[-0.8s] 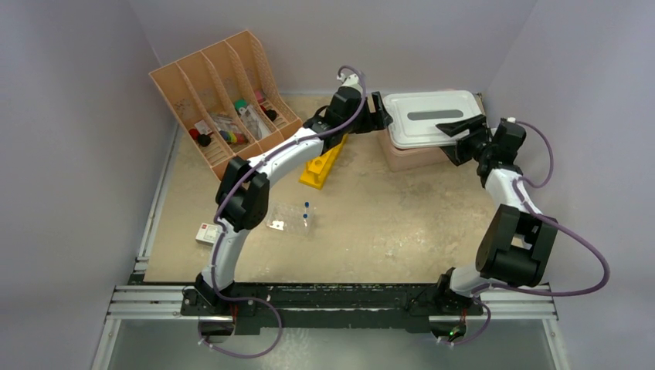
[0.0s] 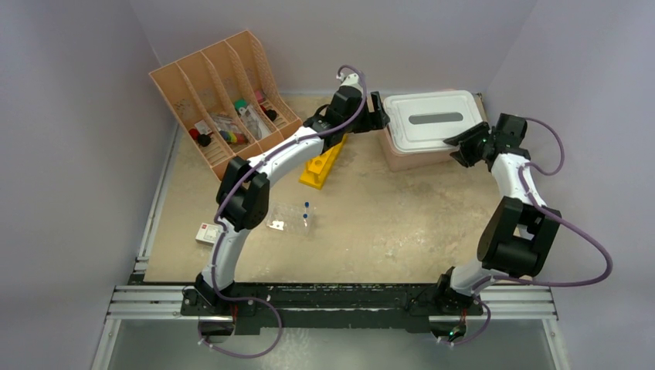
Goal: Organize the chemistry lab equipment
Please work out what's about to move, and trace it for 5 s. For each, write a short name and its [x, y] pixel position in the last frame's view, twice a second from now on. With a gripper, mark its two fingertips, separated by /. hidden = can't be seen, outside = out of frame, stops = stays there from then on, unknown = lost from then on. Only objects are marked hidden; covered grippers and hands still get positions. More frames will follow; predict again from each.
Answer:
white bin lid: [435, 121] [433, 119] [430, 117] [428, 115] [424, 114] stops
robot's left gripper: [367, 122]/[389, 120] [370, 121]/[392, 118] [370, 132]/[391, 128] [368, 130]/[391, 127] [366, 124]/[389, 121] [366, 127]/[388, 124] [366, 114]/[388, 113] [304, 117]/[331, 113] [254, 140]/[285, 135] [204, 146]/[238, 135] [174, 168]/[210, 155]
robot's right gripper: [447, 142]/[451, 153] [447, 138]/[451, 146] [443, 135]/[448, 147] [437, 133]/[445, 148] [429, 134]/[438, 149] [432, 131]/[443, 146] [459, 92]/[475, 104] [446, 108]/[461, 117] [451, 104]/[467, 114] [450, 143]/[480, 155] [459, 164]/[492, 176]

